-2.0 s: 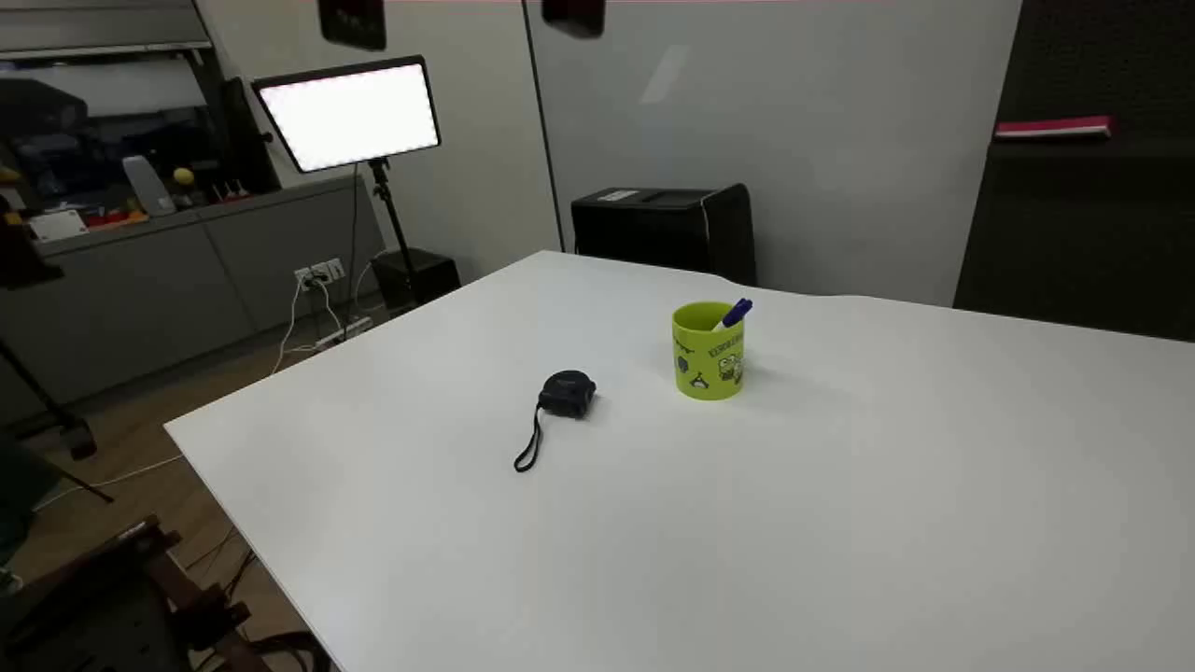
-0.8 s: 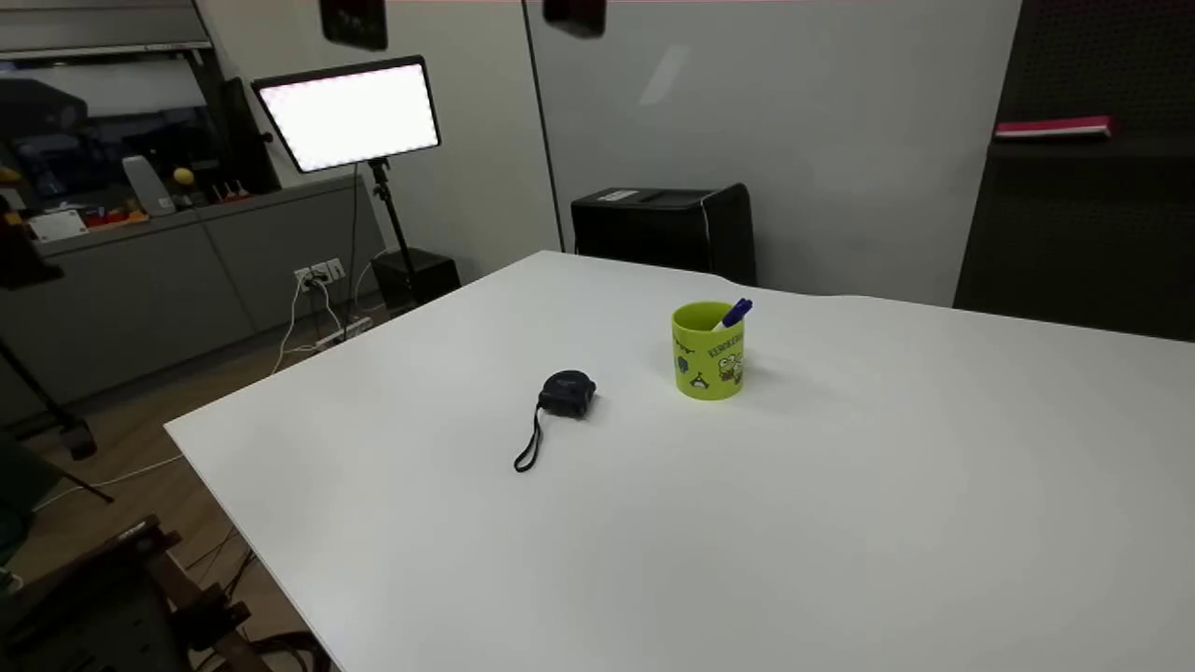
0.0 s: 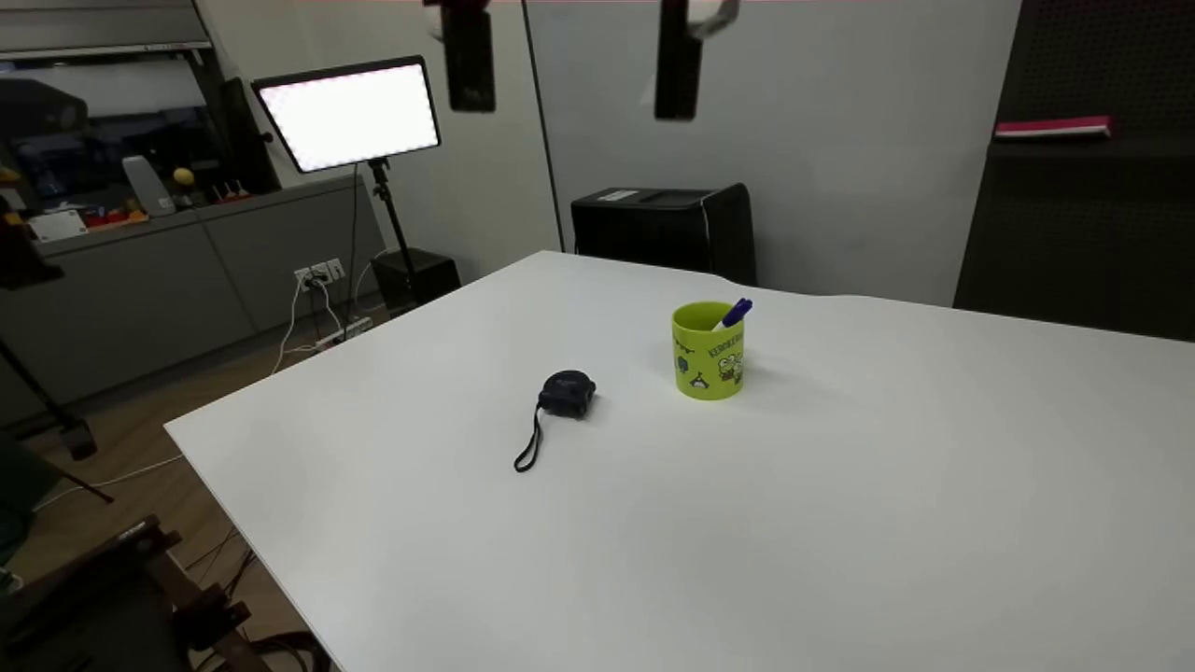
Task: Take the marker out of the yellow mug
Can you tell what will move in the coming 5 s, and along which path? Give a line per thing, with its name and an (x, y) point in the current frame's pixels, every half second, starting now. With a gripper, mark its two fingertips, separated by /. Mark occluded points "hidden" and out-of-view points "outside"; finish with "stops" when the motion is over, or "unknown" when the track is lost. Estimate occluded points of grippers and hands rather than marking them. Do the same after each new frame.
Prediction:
gripper: (675, 117)/(490, 111) (790, 163)/(630, 145) (862, 143)/(719, 131) (870, 140)/(728, 129) (853, 180)/(718, 162) (808, 321)/(699, 292) (810, 326)/(716, 307) (805, 317)/(718, 302) (815, 307)/(728, 294) (816, 310)/(732, 300) (808, 313)/(726, 306)

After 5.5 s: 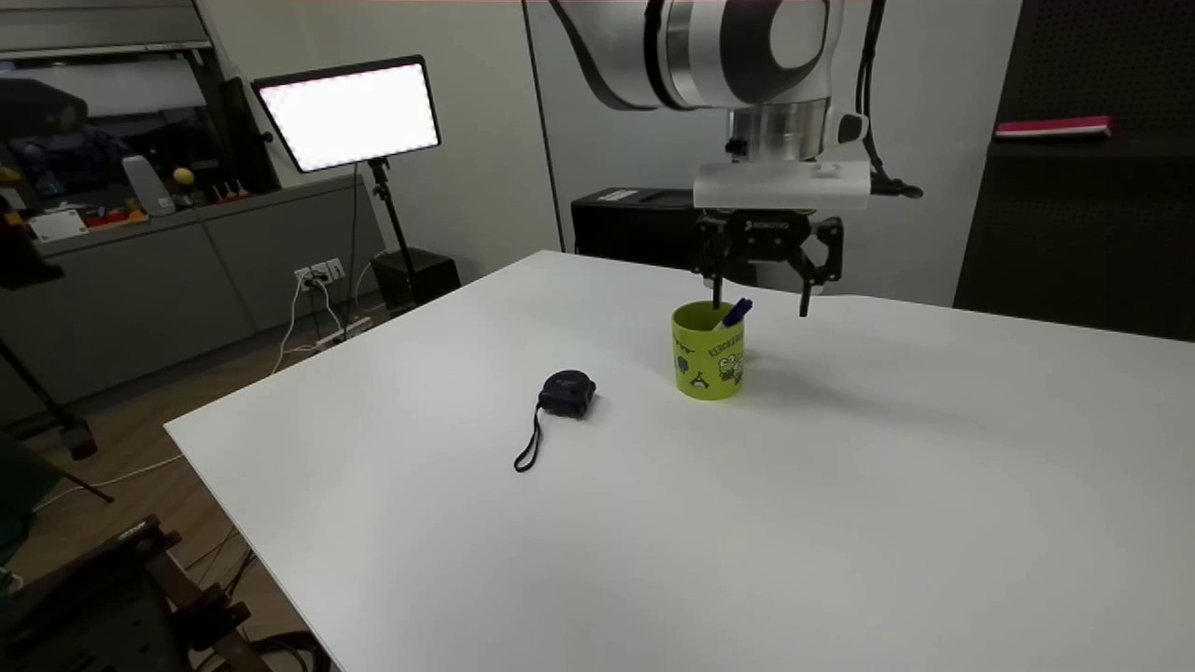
white marker with blue cap: (717, 334) (728, 334) (746, 339) (760, 340) (778, 320) (792, 282) (794, 276) (796, 269) (803, 263) (818, 249) (764, 267)
yellow-green mug: (708, 349) (719, 352) (740, 360) (751, 365) (755, 371) stops
gripper: (801, 313)/(722, 307) (776, 320)/(736, 318) (761, 314)/(744, 313) (770, 316)/(754, 316) (793, 287)/(776, 286) (807, 246)/(790, 246) (798, 244)/(780, 244) (799, 239)/(781, 239) (811, 231)/(795, 232) (828, 215)/(813, 219) (769, 238)/(755, 241)

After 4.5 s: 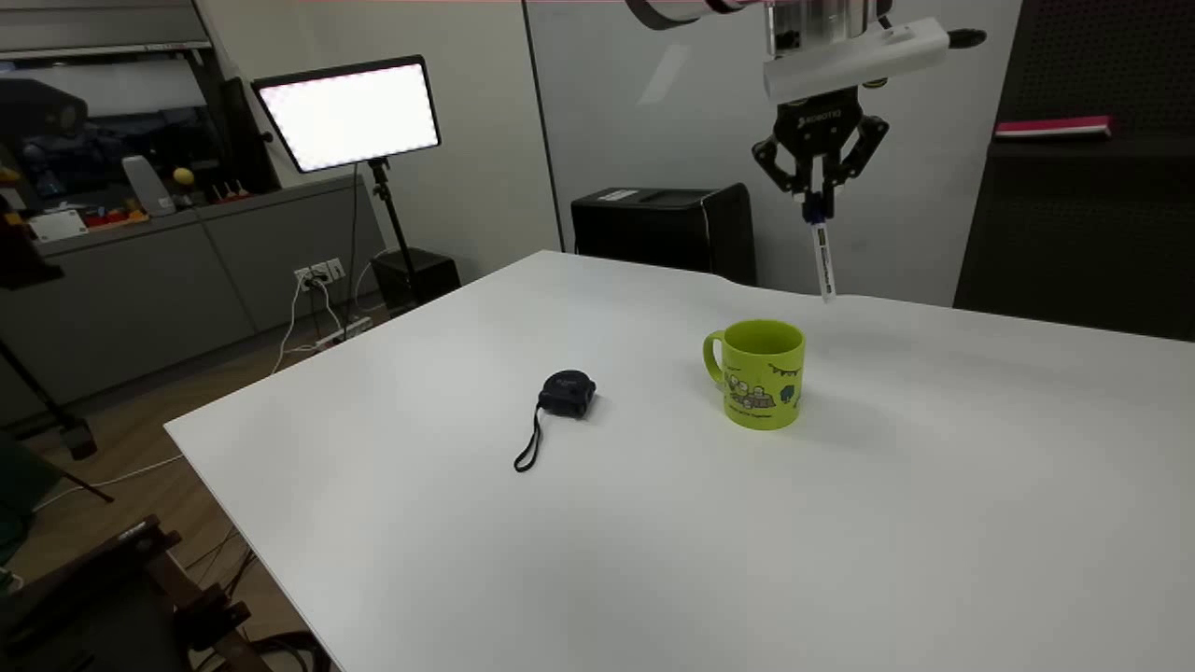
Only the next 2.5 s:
white marker with blue cap: (822, 248) (767, 266) hidden hidden hidden hidden
gripper: (827, 216)/(812, 220) (774, 234)/(760, 237) (760, 281)/(747, 283) (784, 282)/(745, 287) (809, 257)/(735, 269) (803, 203)/(721, 210)

